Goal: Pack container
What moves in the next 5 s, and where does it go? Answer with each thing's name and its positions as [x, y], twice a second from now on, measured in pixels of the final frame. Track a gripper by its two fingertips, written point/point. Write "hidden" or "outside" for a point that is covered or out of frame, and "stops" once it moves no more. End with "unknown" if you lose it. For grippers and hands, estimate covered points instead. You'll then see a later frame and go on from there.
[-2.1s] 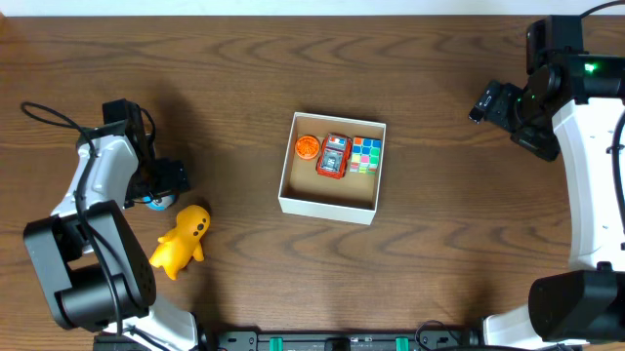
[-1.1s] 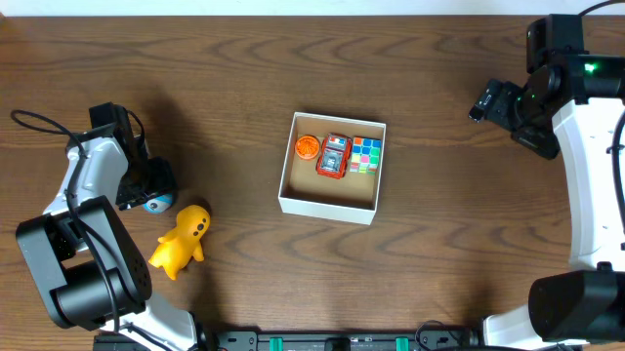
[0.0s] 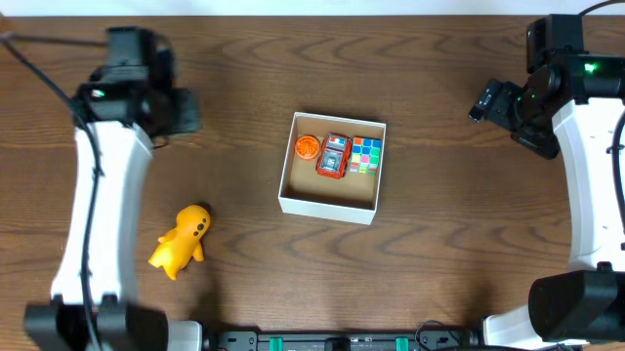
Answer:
robot's left gripper: [169, 114]/[186, 113] [325, 133]/[338, 142] [354, 170]/[364, 179] [349, 178]/[362, 190] [342, 169]/[370, 195] [263, 137]/[312, 164] [152, 181]/[206, 179] [158, 232]/[208, 232] [167, 231]/[214, 232] [175, 239]/[208, 241] [186, 239]/[196, 240]

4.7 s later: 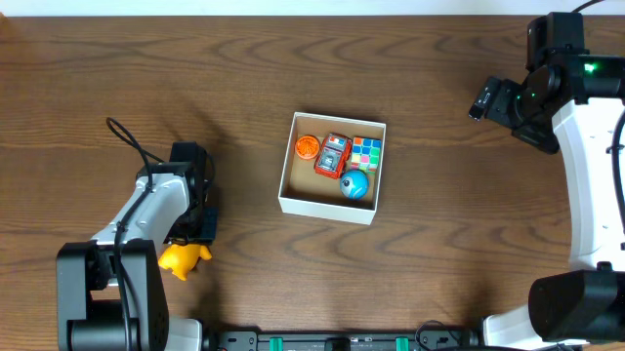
yellow toy figure: [185, 243] [188, 227] hidden hidden hidden [332, 190] [338, 211] [340, 214] stops
white cardboard box: [333, 167] [333, 167] [333, 167] [333, 167] [333, 167] [333, 170] [330, 190] stops
orange round toy: [307, 147] [307, 147] hidden hidden hidden hidden [304, 164] hidden hidden hidden hidden
multicolored puzzle cube: [365, 155] [365, 155] [365, 155] [365, 155] [365, 155] [365, 155] [363, 166] [362, 169] hidden hidden hidden
robot's left gripper: [180, 239]/[202, 241] [188, 223]/[196, 223] [241, 137]/[248, 140] [313, 154]/[317, 159] [335, 175]/[336, 180] [332, 190]/[332, 197] [348, 185]/[345, 229] [349, 170]/[350, 220] [351, 150]/[363, 202] [356, 184]/[359, 188] [356, 206]/[358, 208]
robot's right gripper: [480, 111]/[530, 136] [480, 111]/[530, 136] [479, 108]/[529, 132] [475, 136]/[500, 147] stops

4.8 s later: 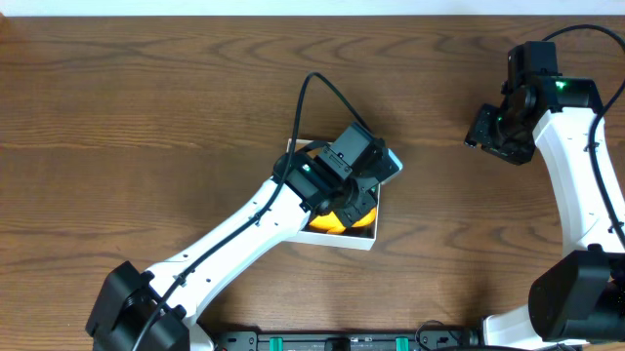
robot's left gripper: [361, 195]/[362, 197] [359, 216]/[360, 218] [351, 234]/[352, 236] [354, 232]/[355, 233] [359, 224]/[360, 225] [350, 206]/[357, 214] [339, 191]/[349, 202] [230, 125]/[280, 141] [151, 118]/[208, 118] [130, 157]/[193, 154] [133, 214]/[193, 209]
robot's right gripper: [471, 140]/[497, 151] [471, 139]/[497, 151] [471, 139]/[497, 150] [471, 139]/[497, 150] [471, 139]/[497, 150] [471, 138]/[497, 150] [470, 138]/[498, 150] [422, 102]/[470, 110] [416, 86]/[468, 88] [456, 115]/[513, 126] [472, 183]/[526, 201]

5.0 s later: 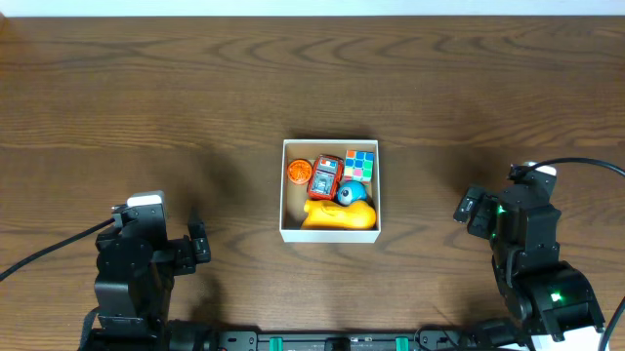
robot's left gripper: [133, 214]/[193, 209] [133, 214]/[193, 209] [133, 214]/[193, 209] [132, 214]/[193, 209] [132, 214]/[193, 209] [132, 214]/[193, 209] [132, 215]/[193, 210] [139, 231]/[196, 225] [124, 194]/[184, 183] [141, 203]/[195, 194] [134, 207]/[186, 194]
robot's right gripper: [472, 183]/[526, 201] [473, 183]/[526, 201] [485, 199]/[540, 216] [477, 190]/[533, 196] [458, 194]/[510, 195] stops

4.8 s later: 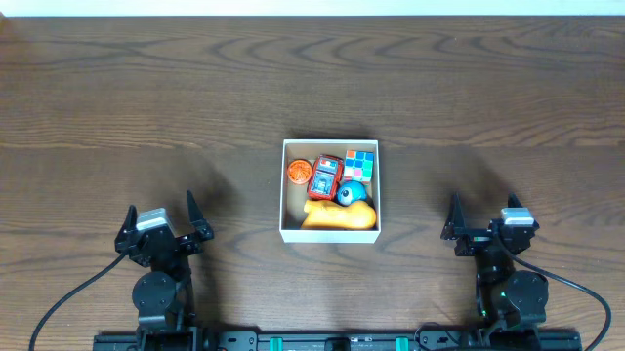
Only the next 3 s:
robot's left gripper: [134, 207]/[187, 194] [137, 206]/[190, 193] [148, 202]/[200, 194] [159, 200]/[210, 195] stops

